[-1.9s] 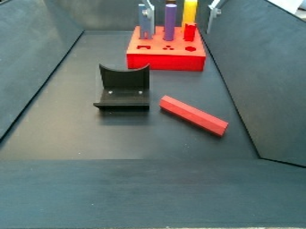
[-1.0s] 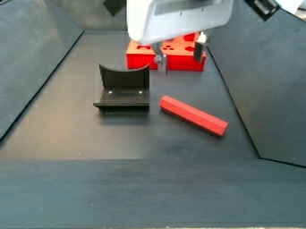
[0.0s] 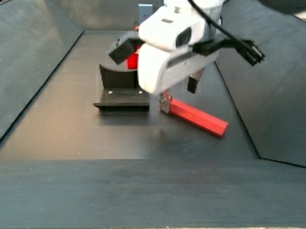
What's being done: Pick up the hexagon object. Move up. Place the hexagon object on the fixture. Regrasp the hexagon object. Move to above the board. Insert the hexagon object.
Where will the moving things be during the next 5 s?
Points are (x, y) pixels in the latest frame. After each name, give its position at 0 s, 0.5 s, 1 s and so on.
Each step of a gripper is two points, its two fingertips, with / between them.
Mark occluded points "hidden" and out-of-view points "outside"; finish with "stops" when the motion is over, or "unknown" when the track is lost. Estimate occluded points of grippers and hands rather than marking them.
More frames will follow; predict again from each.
red hexagonal peg: (194, 115) (194, 115) (195, 115) (197, 115) (196, 110) (196, 100) (200, 84) (204, 64) (204, 44) (186, 34) (153, 33)
gripper: (167, 109)/(189, 93) (168, 115)/(189, 98) (173, 116)/(185, 105) (177, 115)/(186, 108) (175, 112)/(184, 104) (175, 100)/(184, 92) (176, 86)/(185, 78) (178, 67)/(188, 60) (182, 42)/(193, 35) (162, 33)/(177, 30) (139, 31)/(157, 30)

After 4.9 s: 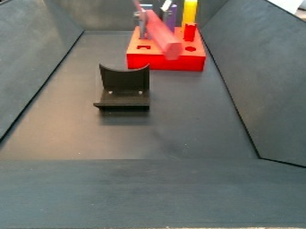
red hexagonal peg: (159, 33) (130, 34) (118, 25) (123, 27) (127, 28) (128, 33) (127, 52) (125, 69) (124, 72) stops
gripper: (143, 31)/(160, 30) (123, 30)/(141, 31) (112, 21)/(129, 22) (116, 17)/(134, 17) (117, 14)/(134, 14) (118, 12)/(135, 12) (119, 34)/(135, 35) (113, 56)/(141, 57) (106, 37)/(142, 39) (102, 10)/(141, 12) outside

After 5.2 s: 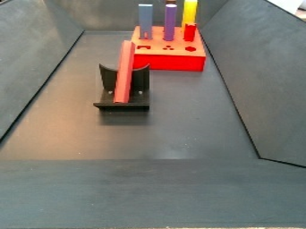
red hexagonal peg: (124, 72) (124, 72) (124, 72) (124, 72) (124, 72) (124, 72) (124, 72) (124, 72) (127, 65) (134, 44) (141, 26)
gripper: outside outside outside outside outside outside (104, 20)/(142, 17) (106, 47)/(141, 45) (118, 55)/(133, 54) (126, 28)/(143, 27) outside

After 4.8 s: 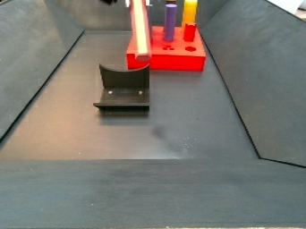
red hexagonal peg: (141, 26) hidden hidden hidden hidden hidden hidden hidden (191, 0) (192, 11) (191, 22)
gripper: (131, 11)/(147, 9) outside outside outside outside outside outside outside outside outside (185, 3)/(198, 5)

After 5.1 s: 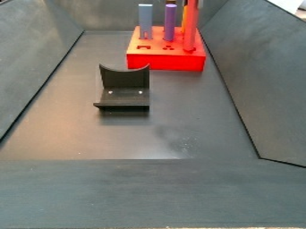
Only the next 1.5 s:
gripper: (185, 4)/(198, 6) (187, 5)/(200, 7) (189, 6)/(203, 8) (186, 14)/(199, 16)

